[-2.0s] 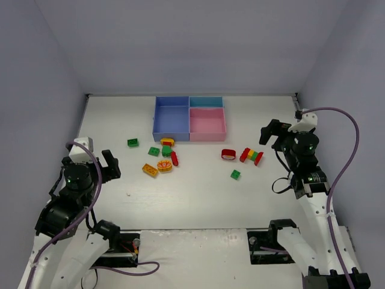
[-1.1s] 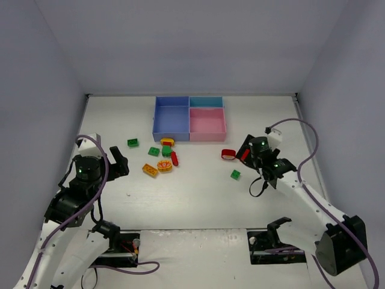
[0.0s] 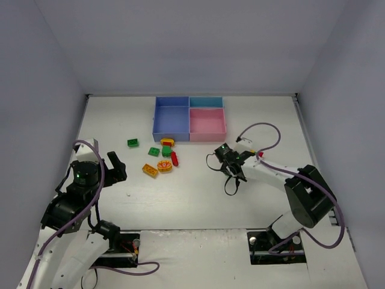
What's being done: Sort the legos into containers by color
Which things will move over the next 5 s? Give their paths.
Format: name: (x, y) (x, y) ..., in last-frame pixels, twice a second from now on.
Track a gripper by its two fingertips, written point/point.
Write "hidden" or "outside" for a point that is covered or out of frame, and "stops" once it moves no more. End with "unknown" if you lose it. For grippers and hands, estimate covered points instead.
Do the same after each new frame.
red oval brick: hidden (229, 154) (229, 154) (229, 154) (229, 154) hidden hidden (168, 126) (162, 122) stops
robot's left gripper: (104, 169)/(124, 164) (109, 170)/(128, 165) (115, 171)/(135, 166) (126, 161)/(145, 157) (126, 160)/(145, 156) (122, 166)/(141, 163) (122, 168)/(141, 164) (122, 169)/(141, 164) (120, 149)/(137, 144) (127, 146)/(143, 141) (132, 141)/(139, 139)
robot's right gripper: (228, 170)/(233, 172) (211, 113)/(216, 113) (199, 122)/(211, 120) (209, 122)/(225, 120) (219, 146)/(237, 148) (219, 155)/(230, 156) (181, 115)/(193, 112) (166, 123)/(181, 117) (189, 115)/(206, 111) (224, 137)/(244, 135) (232, 141)/(253, 141)

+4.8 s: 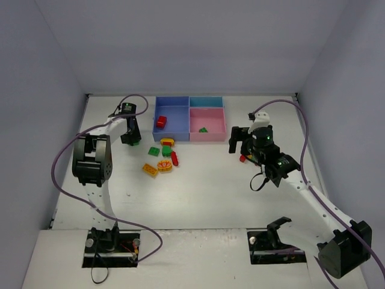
dark green rectangular brick: (134, 142) hidden hidden (201, 124) stops
robot's left gripper: (132, 143)/(137, 142) (160, 112)/(167, 113) (199, 116)/(206, 118) (179, 118)/(194, 123) (148, 146)/(159, 147) (148, 155)/(159, 156) (152, 150)/(158, 150) (162, 119)/(162, 119) (150, 141)/(163, 142) (142, 145)/(153, 149) (150, 147)/(156, 156)
robot's right gripper: (230, 141)/(250, 140) (236, 141)/(257, 141) (243, 146)/(264, 148) (239, 152)/(259, 153) (234, 152)/(254, 152) (233, 153)/(253, 153) (233, 153)/(253, 154) (234, 153)/(254, 153) (234, 153)/(254, 153) (232, 154)/(252, 154) (231, 154)/(250, 154)

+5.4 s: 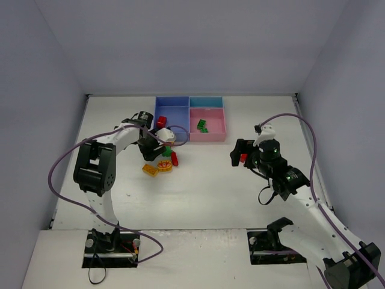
green flat brick: hidden (150, 156) hidden hidden hidden (204, 121) stops
long red brick: (174, 158) (174, 158) (174, 158) (174, 158) (174, 158) (174, 158) (174, 159) hidden hidden (173, 115) (173, 117)
robot's left gripper: (151, 150)/(154, 159) (154, 153)/(155, 156) (161, 130)/(163, 133) (207, 114)/(210, 116) (199, 104)/(213, 110) (170, 133)/(188, 131) (169, 158)/(179, 156) (174, 159)/(176, 159) (176, 111)/(179, 111) (166, 113)/(180, 112) (126, 113)/(146, 109)
robot's right gripper: (231, 154)/(250, 154) (230, 156)/(249, 155) (230, 155)/(249, 154) (231, 153)/(251, 153) (231, 154)/(251, 153) (230, 155)/(249, 155) (228, 156)/(247, 156) (228, 157)/(247, 157) (228, 157)/(247, 157) (222, 158)/(240, 156) (183, 164)/(197, 155)

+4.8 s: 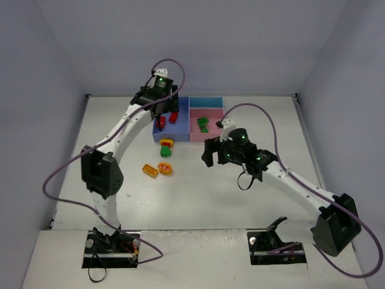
patterned orange oval brick: (165, 168) (165, 168) (166, 165) (166, 154) hidden hidden hidden hidden hidden (214, 105) (214, 105)
robot's left gripper: (154, 108)/(172, 107) (110, 142)/(131, 137) (108, 160)/(129, 155) (111, 159)/(132, 155) (113, 158)/(133, 154) (113, 160)/(134, 156) (113, 161)/(134, 157) (113, 161)/(134, 157) (110, 161)/(131, 156) (105, 163)/(126, 158) (99, 168)/(121, 162)
robot's right gripper: (202, 157)/(219, 152) (167, 170)/(179, 159) (163, 173)/(168, 167) (168, 147)/(173, 143) (196, 105)/(201, 100) (202, 104)/(205, 98) (204, 103)/(206, 97) (204, 103)/(209, 93) (196, 106)/(205, 95) (150, 167)/(158, 154) (148, 177)/(155, 167)

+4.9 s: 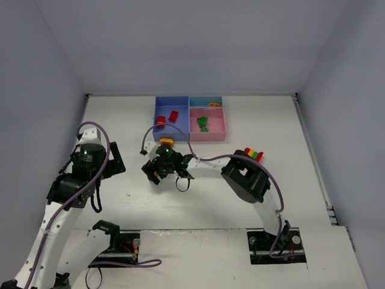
orange rectangular brick: (152, 172) (150, 170) hidden hidden hidden hidden (212, 104) stops
robot's left gripper: (99, 168)/(121, 162) (100, 168)/(121, 162) (108, 163)/(129, 157) (113, 161)/(134, 157) (114, 164)/(135, 159) (115, 164)/(136, 159) (133, 156)/(153, 153) (157, 147)/(175, 147) (162, 148)/(176, 149) (166, 149)/(171, 150) (164, 153)/(168, 154)
robot's right gripper: (148, 178)/(156, 168) (149, 171)/(151, 167) (180, 114)/(182, 109) (201, 100)/(203, 96) (207, 100)/(209, 96) (206, 101)/(211, 92) (211, 90)/(226, 78) (223, 116)/(242, 111) (225, 129)/(243, 124) (223, 133)/(241, 128) (213, 140)/(228, 135)

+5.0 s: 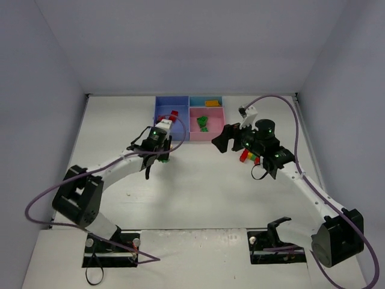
yellow arch brick: (166, 145) (173, 148) (175, 148) (178, 152) (179, 153) (182, 152) (188, 147) (194, 139) (200, 105) hidden hidden
green and red brick stack: (164, 155) (166, 156) (168, 155) (170, 158) (171, 159) (173, 159) (174, 159) (173, 161) (166, 156) (164, 160) (164, 160)
robot's left gripper: (164, 152)/(169, 153) (167, 150)/(171, 153) (170, 150)/(173, 154) (173, 153)/(176, 157) (173, 153)/(176, 157) (177, 152)/(180, 156) (179, 155)/(181, 159) (175, 158)/(178, 161) (166, 151)/(170, 153) (162, 156)/(167, 157) (162, 156)/(166, 157)
robot's right gripper: (212, 141)/(226, 136) (183, 148)/(195, 144) (176, 153)/(187, 151) (172, 152)/(179, 150) (173, 153)/(176, 152) (177, 151)/(180, 150) (182, 148)/(185, 148) (190, 141)/(193, 139) (197, 106)/(200, 102) stops

